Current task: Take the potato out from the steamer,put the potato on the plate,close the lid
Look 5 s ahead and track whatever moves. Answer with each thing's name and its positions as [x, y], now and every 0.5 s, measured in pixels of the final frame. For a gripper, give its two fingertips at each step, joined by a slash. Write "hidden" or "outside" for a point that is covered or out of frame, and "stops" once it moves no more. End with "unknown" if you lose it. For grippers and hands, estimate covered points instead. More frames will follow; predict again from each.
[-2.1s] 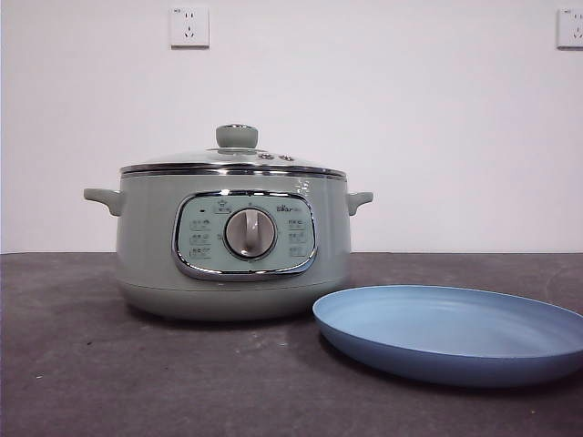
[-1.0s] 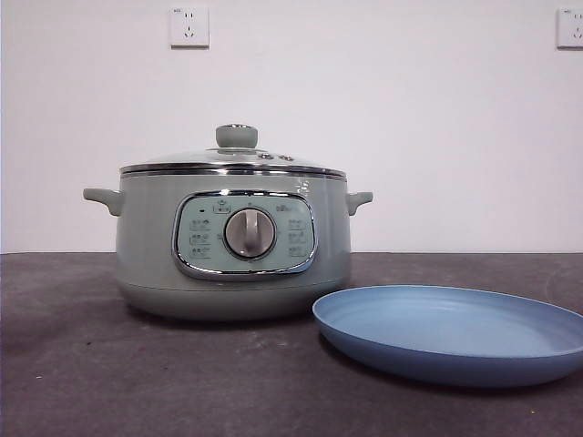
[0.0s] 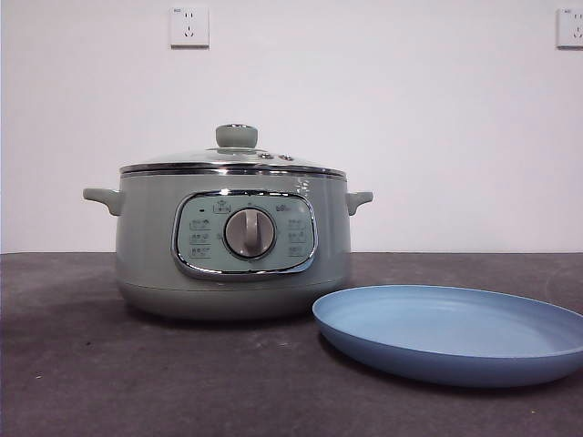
glass steamer lid with knob: [233, 155] [233, 155] [233, 155] [233, 155] [233, 155] [233, 155] [233, 155] [233, 155] [233, 155] [216, 110] [154, 23]
left gripper: outside outside [60, 8]/[86, 0] [161, 59]/[209, 35] [201, 112]/[255, 90] [214, 145]/[267, 130] [220, 146]/[267, 134] [222, 146]/[253, 140] [222, 146]/[254, 140] [217, 122]/[251, 117] outside

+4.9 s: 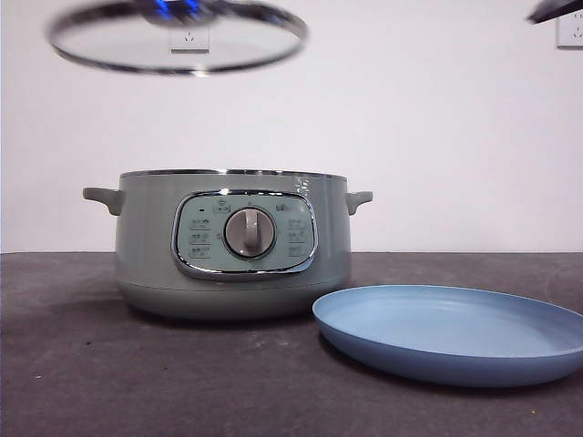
glass steamer lid with knob: [178, 33] [96, 0] hidden hidden hidden hidden [111, 0] [144, 20] [198, 101] [224, 142] [235, 152]
orange-brown potato: hidden hidden hidden hidden hidden [417, 44] [454, 245] [450, 308] stops
left gripper: outside outside outside outside outside outside outside outside [187, 75]/[224, 70] [213, 126]/[246, 120] [223, 143]/[256, 138]
right gripper: [483, 0]/[529, 20] [320, 2]/[385, 78] [221, 114]/[293, 152] [207, 207]/[275, 221] [240, 184]/[290, 191] [378, 43]/[430, 40] [406, 246]/[474, 229] [401, 283]/[470, 277] [405, 158]/[489, 181] [489, 0]/[541, 35] [515, 0]/[556, 23]

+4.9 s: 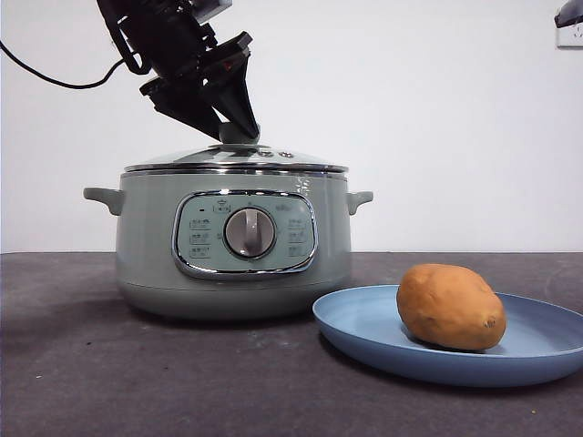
left gripper: [224, 143]/[256, 137] [221, 144]/[254, 139] [217, 146]/[253, 141] [207, 126]/[253, 116] outside outside outside outside outside outside outside
right gripper: [515, 0]/[556, 23] [515, 0]/[556, 23] [515, 0]/[556, 23] [517, 0]/[556, 29] [523, 0]/[560, 59] [514, 4]/[547, 62] [518, 25]/[527, 38] stops

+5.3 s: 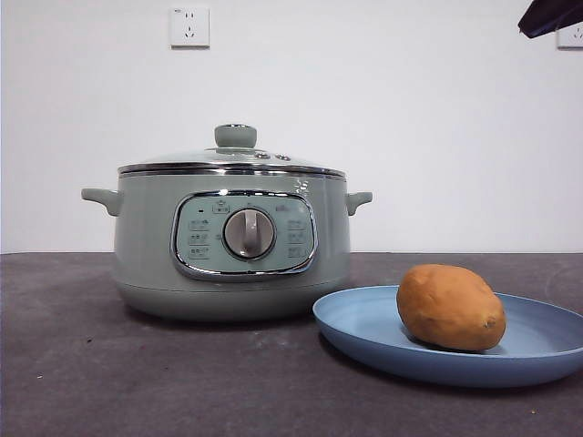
right gripper: [520, 27]/[527, 36] [520, 27]/[527, 36] [520, 27]/[527, 36] [520, 27]/[527, 36] [533, 21]/[541, 29] outside outside outside outside outside outside

